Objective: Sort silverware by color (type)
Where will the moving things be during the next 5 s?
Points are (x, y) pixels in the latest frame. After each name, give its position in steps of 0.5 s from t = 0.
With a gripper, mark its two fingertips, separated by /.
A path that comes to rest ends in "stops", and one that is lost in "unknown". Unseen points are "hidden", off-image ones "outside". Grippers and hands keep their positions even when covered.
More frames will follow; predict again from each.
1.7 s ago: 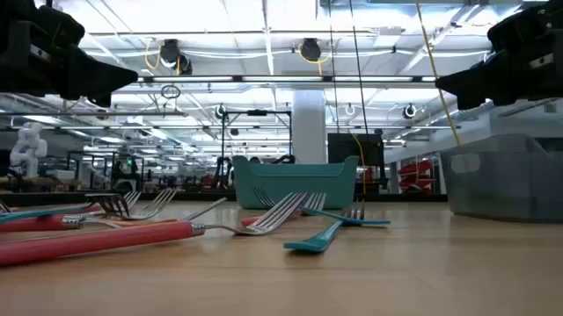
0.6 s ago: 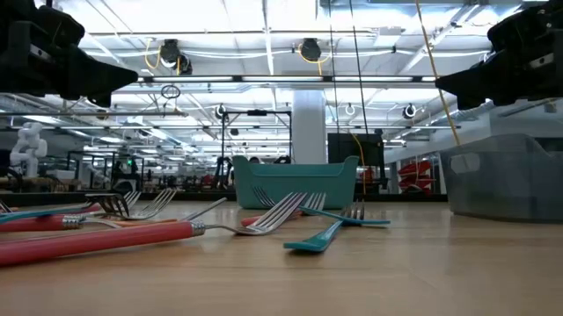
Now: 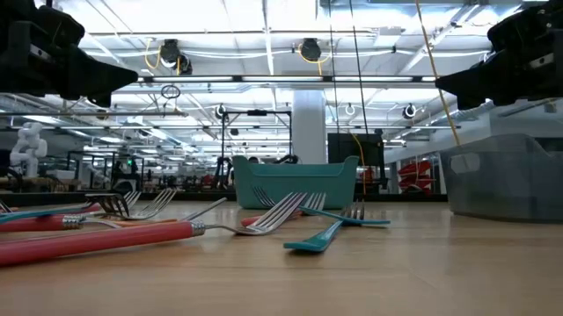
teal-handled fork: (322, 212) (322, 212) (322, 212) (322, 212) (322, 212) (322, 212) (322, 212) (322, 212) (322, 212) (330, 213) (337, 197)
robot's right gripper: (435, 103)/(434, 103) (435, 103)/(434, 103) (435, 103)/(434, 103) (440, 66)/(440, 66) outside (352, 27)/(352, 27) (329, 89)/(329, 89) (319, 162)/(320, 162) (296, 189)/(301, 188) (299, 224)/(307, 218) (305, 232)/(305, 232)

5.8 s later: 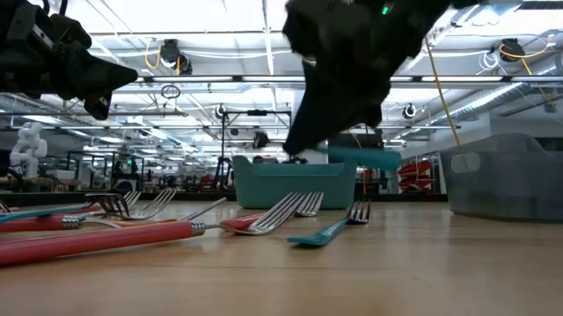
teal-handled fork: (339, 153) (346, 99) (353, 45) (358, 13) (360, 15) (361, 17) (360, 18) (363, 14) (377, 5) (387, 0) (375, 1)
robot's left gripper: (138, 75)/(137, 74) (116, 33)/(115, 32) (115, 27)/(99, 10) outside outside outside outside outside outside outside outside
robot's right gripper: (285, 159)/(285, 159) (304, 19)/(304, 19) (312, 11)/(312, 11) (309, 14)/(309, 14) (308, 14)/(308, 14) (310, 16)/(310, 17) (308, 26)/(308, 26) (301, 27)/(302, 28) outside/(286, 8) outside/(296, 8) outside/(310, 10)

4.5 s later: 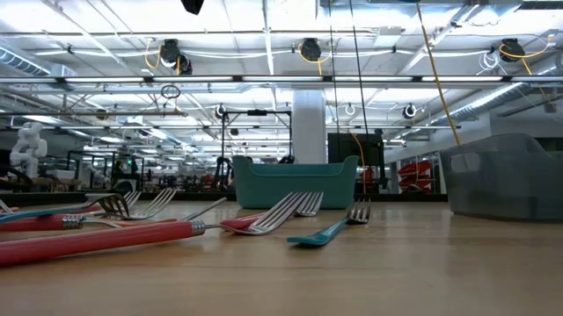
teal-handled fork: (387, 0) (375, 1) (336, 24) (322, 52) (320, 60) (320, 62) (325, 51) (332, 34) (339, 12) (347, 12) (351, 18)
robot's left gripper: outside outside (264, 6)/(264, 5) (268, 29)/(268, 29) (270, 35)/(270, 34) (272, 39)/(272, 38) (275, 33)/(275, 32) (281, 16)/(281, 16) outside (291, 3)/(291, 2) (290, 6)/(290, 5)
robot's right gripper: outside/(296, 8) outside/(310, 10) outside (290, 42)/(303, 28) (288, 57)/(300, 44) (289, 59)/(289, 58) (293, 40)/(294, 40) (338, 32)/(340, 35) (348, 36)/(353, 33) (350, 49)/(355, 44) (356, 58)/(356, 58)

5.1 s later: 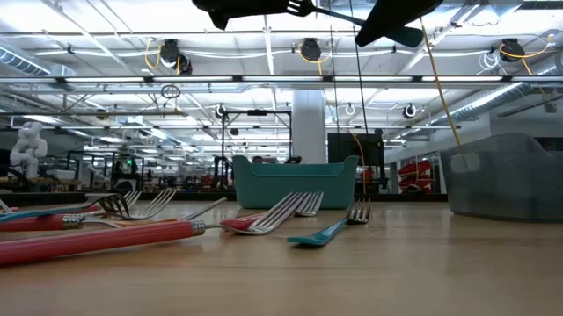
teal-handled fork: (352, 19) (373, 34) hidden hidden hidden hidden hidden hidden hidden hidden hidden
robot's left gripper: (289, 5)/(290, 2) outside outside outside outside (288, 5)/outside (287, 7)/outside stops
robot's right gripper: (359, 59)/(359, 59) (390, 74)/(390, 74) outside outside outside outside outside outside outside outside outside

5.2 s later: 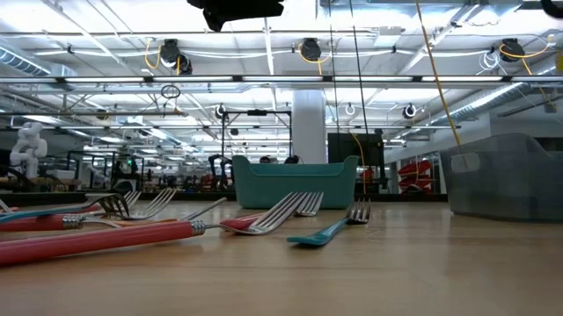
robot's left gripper: (285, 11)/outside (282, 20)/(284, 7) (273, 38)/(275, 26) (265, 45)/(267, 32) (266, 52)/(266, 37) (290, 106)/(294, 97) (326, 150)/(337, 150) (340, 172)/(356, 174) (339, 172)/(354, 175) (340, 185)/(356, 188) (335, 192)/(350, 195)
robot's right gripper: outside outside (556, 64)/(507, 62) (386, 15)/(369, 9) (385, 96)/(379, 84) (388, 127)/(380, 113) (412, 136)/(403, 129) (507, 96)/(495, 92) (527, 91)/(515, 89) (532, 89)/(520, 87) (532, 88)/(520, 86)

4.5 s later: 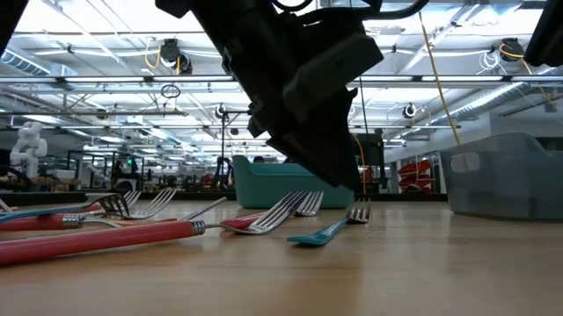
teal-handled fork: (333, 228) (327, 227) (323, 225) (327, 222) (336, 213) (346, 203) (370, 166) (375, 128) (369, 114) (368, 107) (374, 95)
red-handled fork: (148, 233) (148, 233) (145, 233) (133, 234) stops
robot's left gripper: (340, 185)/(356, 188) (335, 192)/(350, 195) (338, 223)/(353, 229) (346, 229)/(348, 230) (348, 229)/(348, 229) (360, 212)/(360, 212) (383, 167)/(384, 167) (395, 120)/(395, 120) (376, 119)/(376, 119) (375, 113)/(375, 113) (373, 98)/(373, 98)
robot's right gripper: (532, 89)/(520, 87) (532, 88)/(520, 86) (531, 90)/(518, 87) (530, 90)/(518, 87) (530, 90)/(518, 87) (532, 90)/(520, 88) (551, 90)/(537, 88) (537, 81)/(525, 80) (491, 74)/(486, 74) (459, 88)/(460, 89) (433, 81)/(435, 84)

